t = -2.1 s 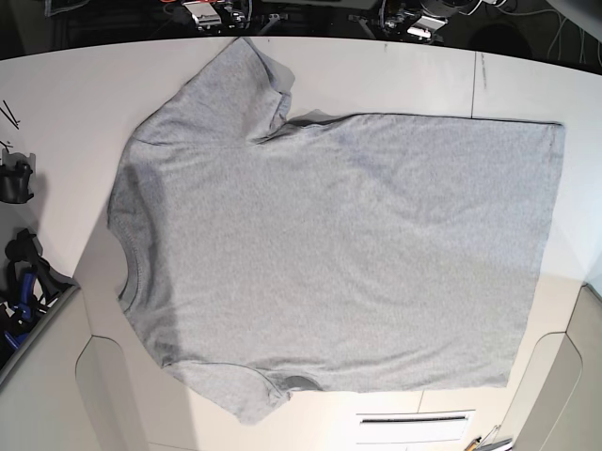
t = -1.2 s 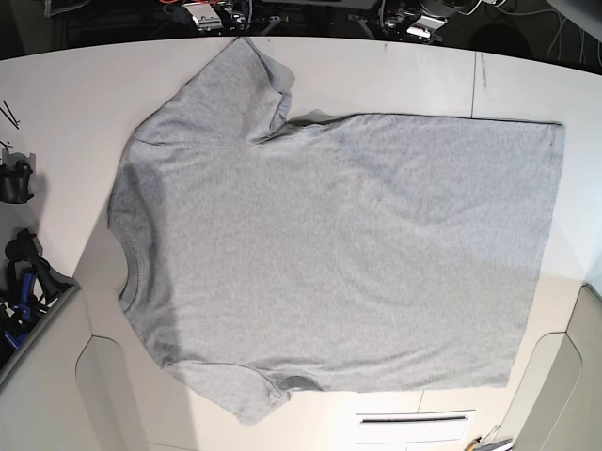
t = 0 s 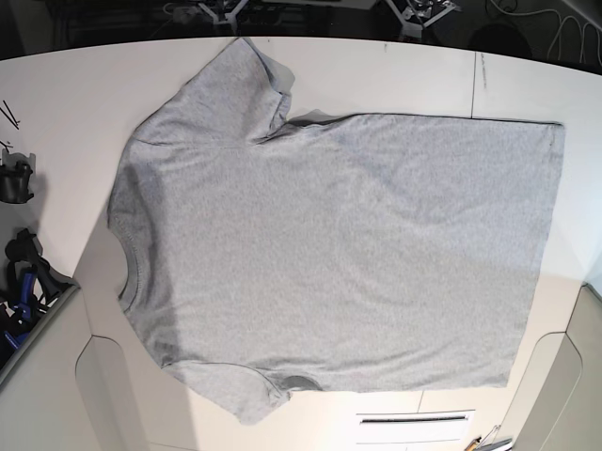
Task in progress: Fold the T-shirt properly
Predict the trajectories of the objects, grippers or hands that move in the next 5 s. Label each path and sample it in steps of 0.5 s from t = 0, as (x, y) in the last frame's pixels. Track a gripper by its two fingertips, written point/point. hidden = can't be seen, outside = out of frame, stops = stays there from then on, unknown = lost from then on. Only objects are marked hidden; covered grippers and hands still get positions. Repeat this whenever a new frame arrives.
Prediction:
left gripper: (235, 31)/(235, 31) outside outside (162, 58)/(167, 58) (52, 128)/(56, 128) (57, 164)/(62, 164) (69, 171)/(74, 170) (113, 163)/(118, 161) (130, 162)/(135, 160) (143, 167)/(148, 165) (152, 167)/(157, 164)
right gripper: (401, 39)/(401, 39) outside outside outside (487, 86)/(490, 90) (518, 102)/(521, 107) (518, 106)/(522, 111) (518, 109)/(522, 114) (517, 106)/(521, 111) (516, 104)/(520, 109) (526, 117)/(529, 122)

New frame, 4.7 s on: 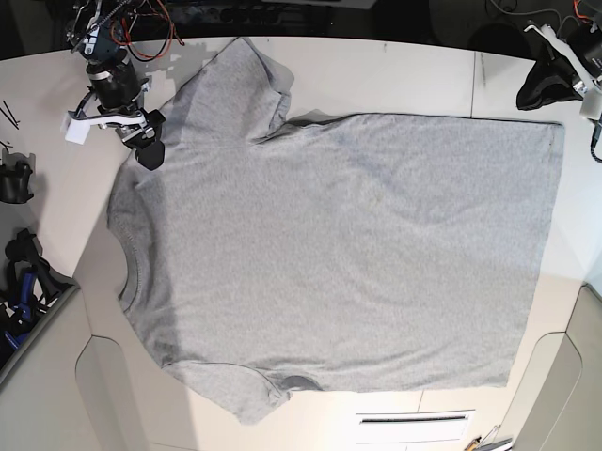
grey T-shirt: (325, 243) (325, 243) (325, 243) (325, 243) (325, 243) (325, 243) (325, 243) (330, 229) (334, 210) (336, 185) (338, 180)
left gripper: (150, 170)/(155, 167) (153, 164)/(158, 161) (155, 158)/(160, 156) (156, 156)/(161, 153) (156, 156)/(161, 153) (156, 156)/(161, 153) (156, 156)/(161, 153) (155, 140)/(160, 138) (151, 116)/(156, 114) (146, 77)/(151, 75) (145, 77)/(150, 74)
right gripper: (516, 104)/(520, 109) (532, 125)/(535, 130) (547, 146)/(551, 151) (575, 135)/(578, 142) (580, 128)/(583, 134) (565, 136)/(568, 141) (549, 144)/(553, 148) (561, 129)/(565, 134) (572, 115)/(577, 121) (584, 96)/(588, 102) (593, 95)/(596, 102)

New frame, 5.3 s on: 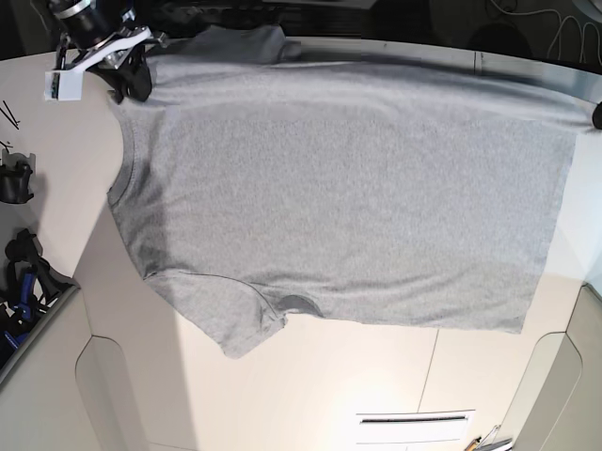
grey T-shirt: (337, 189) (332, 198) (328, 207) stops
left gripper: (141, 101)/(146, 99) (165, 138)/(169, 135) (157, 161)/(162, 159) (163, 170)/(167, 167) (176, 181)/(181, 179) (168, 183)/(184, 182) (157, 164)/(189, 165) (156, 110)/(188, 112) (170, 68)/(199, 71) (204, 76)/(228, 77) (248, 81)/(252, 78)
right gripper: (593, 119)/(596, 126) (579, 156)/(584, 162) (580, 176)/(584, 182) (581, 174)/(585, 179) (582, 172)/(586, 177) (581, 175)/(585, 180) stops

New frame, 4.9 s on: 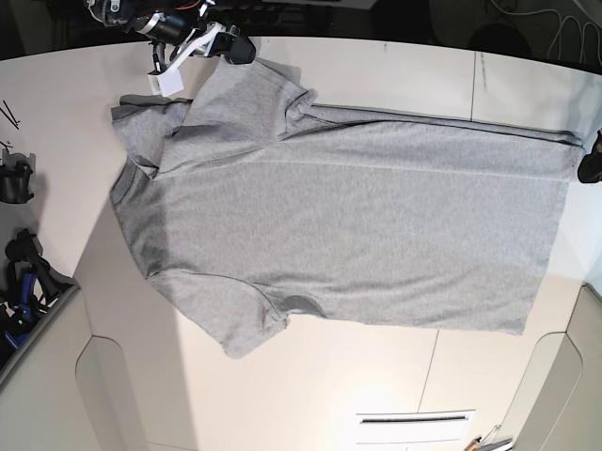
grey T-shirt: (329, 210) (331, 214) (331, 214) (331, 214) (331, 214) (331, 214) (330, 210) (330, 191) (333, 171) stops
left gripper: (247, 63)/(251, 60) (250, 152)/(255, 148) (249, 196)/(254, 193) (247, 241)/(253, 237) (191, 201)/(196, 198) (146, 166)/(151, 163) (146, 146)/(151, 143) (144, 122)/(149, 119) (144, 100)/(149, 97) (145, 95)/(150, 92) (145, 95)/(150, 92)
right gripper: (578, 177)/(582, 182) (578, 177)/(582, 182) (578, 179)/(583, 185) (578, 181)/(583, 187) (559, 169)/(563, 174) (543, 159)/(546, 165) (540, 157)/(543, 163) (543, 132)/(547, 138) (550, 100)/(554, 106) (546, 93)/(550, 99) (562, 115)/(567, 120)

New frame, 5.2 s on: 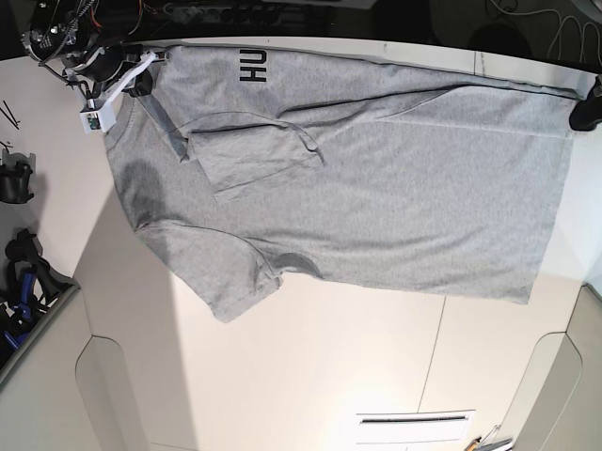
left gripper: (145, 95)/(150, 92) (131, 110)/(154, 105) (106, 191)/(133, 188) (104, 251)/(137, 256) (123, 243)/(151, 240) (155, 229)/(159, 225) (155, 230)/(159, 225) (155, 233)/(159, 228) stops
right gripper: (569, 123)/(574, 129) (580, 138)/(584, 144) (580, 141)/(585, 146) (579, 141)/(584, 147) (582, 150)/(586, 156) (587, 166)/(591, 173) outside (540, 296)/(560, 299) (533, 287)/(557, 290) (519, 287)/(543, 289) (517, 284)/(533, 288)

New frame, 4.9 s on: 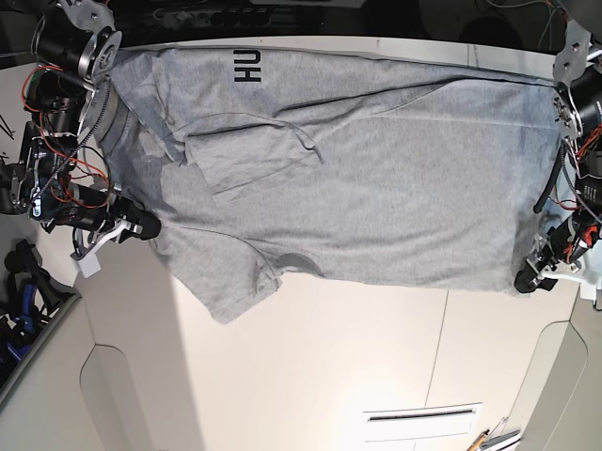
grey T-shirt: (332, 166) (332, 166) (332, 166) (333, 148) (333, 129) (328, 115) (328, 114) (326, 113) (326, 113) (328, 112) (334, 108)
left gripper: (154, 236)/(158, 231) (156, 236)/(160, 231) (152, 252)/(157, 247) (148, 197)/(152, 192) (145, 147)/(149, 142) (146, 123)/(150, 118) (140, 128)/(149, 123) (124, 159)/(151, 152) (134, 219)/(166, 216) (199, 208)/(207, 204) (251, 170)/(256, 165)
right gripper: (516, 287)/(535, 289) (520, 276)/(525, 283) (530, 292)/(535, 298) (545, 264)/(549, 270) (555, 233)/(560, 239) (551, 199)/(555, 205) (549, 193)/(554, 199) (555, 204)/(561, 210) (572, 218)/(578, 225) stops

